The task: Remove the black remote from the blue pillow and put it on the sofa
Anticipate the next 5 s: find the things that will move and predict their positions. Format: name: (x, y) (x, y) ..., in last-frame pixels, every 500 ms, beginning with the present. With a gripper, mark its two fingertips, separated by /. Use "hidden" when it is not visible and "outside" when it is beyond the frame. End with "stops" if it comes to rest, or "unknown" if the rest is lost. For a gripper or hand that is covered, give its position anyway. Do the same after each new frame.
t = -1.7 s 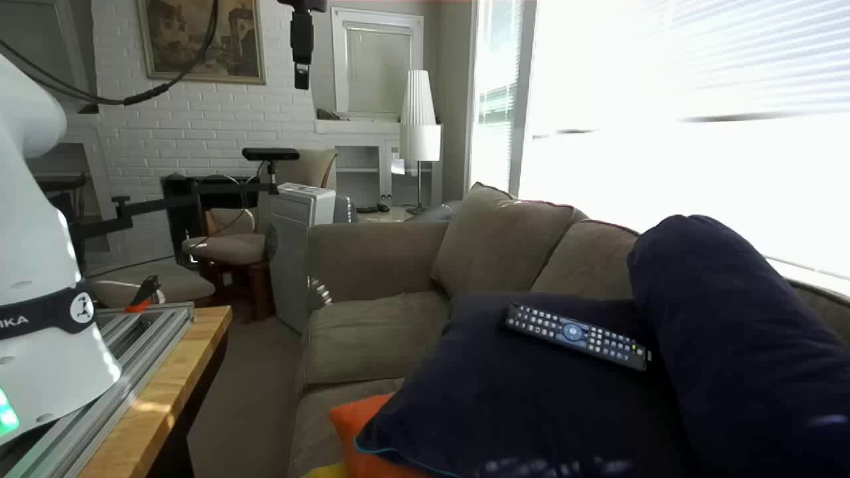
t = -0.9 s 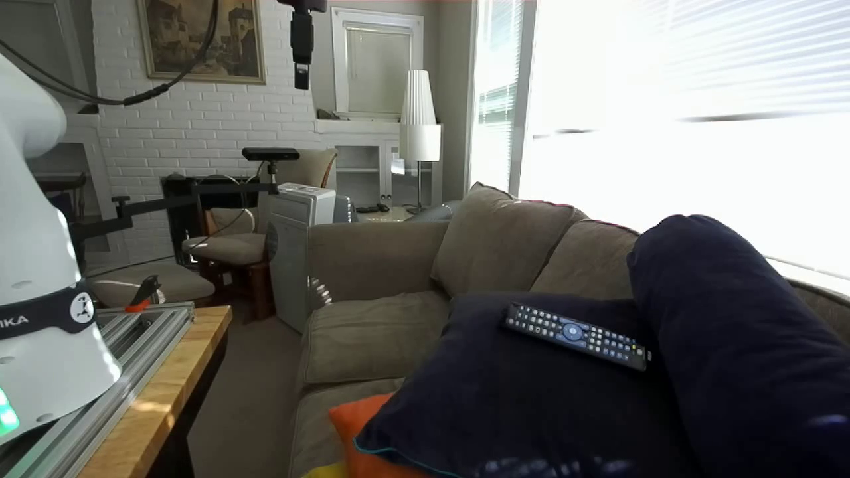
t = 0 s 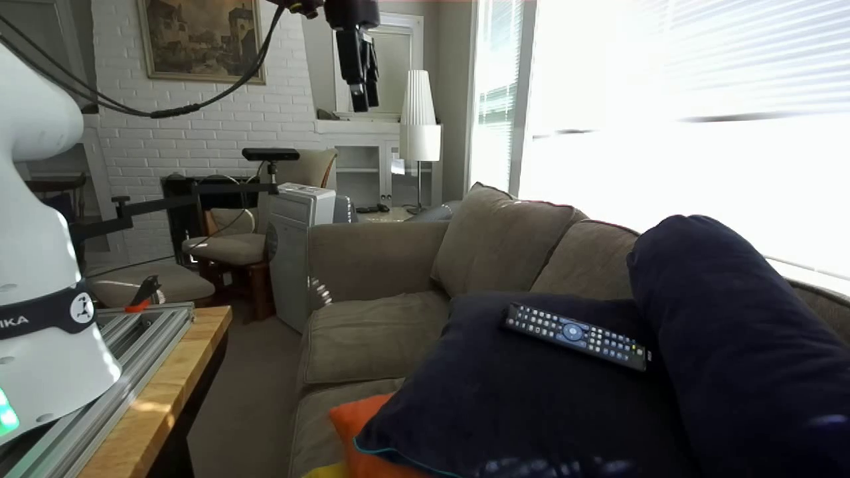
gripper: (362, 110)/(373, 106) (385, 126)/(407, 120) (408, 136)/(432, 124) (428, 171)/(443, 155) (463, 209)/(481, 185) (446, 230)/(472, 204) (454, 239)/(479, 211) (503, 273)/(515, 238) (523, 301)/(526, 262) (562, 320)/(561, 278) (575, 337)/(580, 294)

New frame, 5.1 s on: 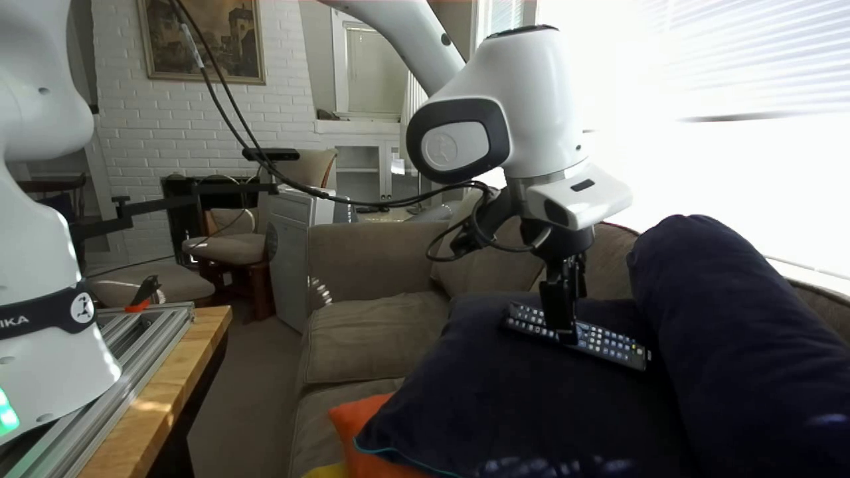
black remote control: (579, 337) (579, 337) (579, 337) (579, 337) (582, 337) (598, 332) (620, 342) (607, 417) (571, 475) hidden hidden
gripper: (569, 341)/(578, 298) (561, 344)/(574, 303) (558, 343)/(570, 304) (558, 348)/(568, 310) (561, 352)/(567, 327) (578, 344)/(583, 323) (599, 350)/(609, 324) (564, 431)/(592, 393) outside outside outside

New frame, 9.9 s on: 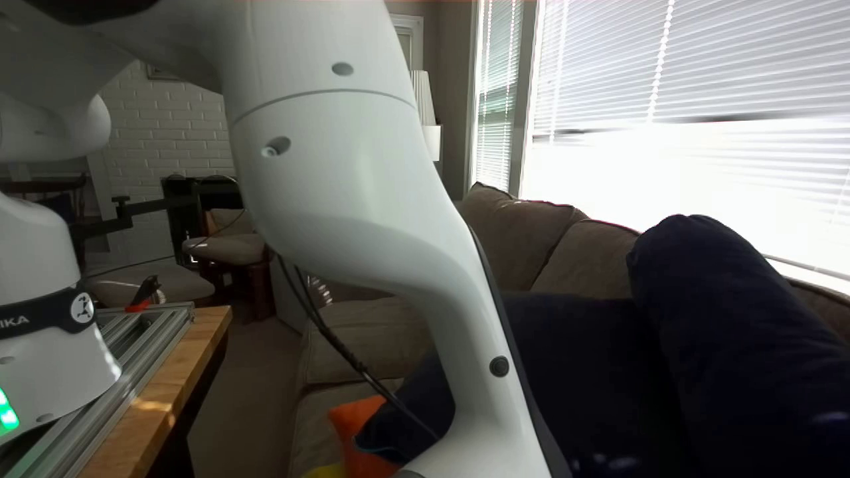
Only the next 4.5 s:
gripper: outside outside outside outside outside (525, 449)/(563, 383) (507, 384)/(516, 320) (498, 361)/(487, 302) (485, 326)/(468, 280) (483, 314)/(464, 271)

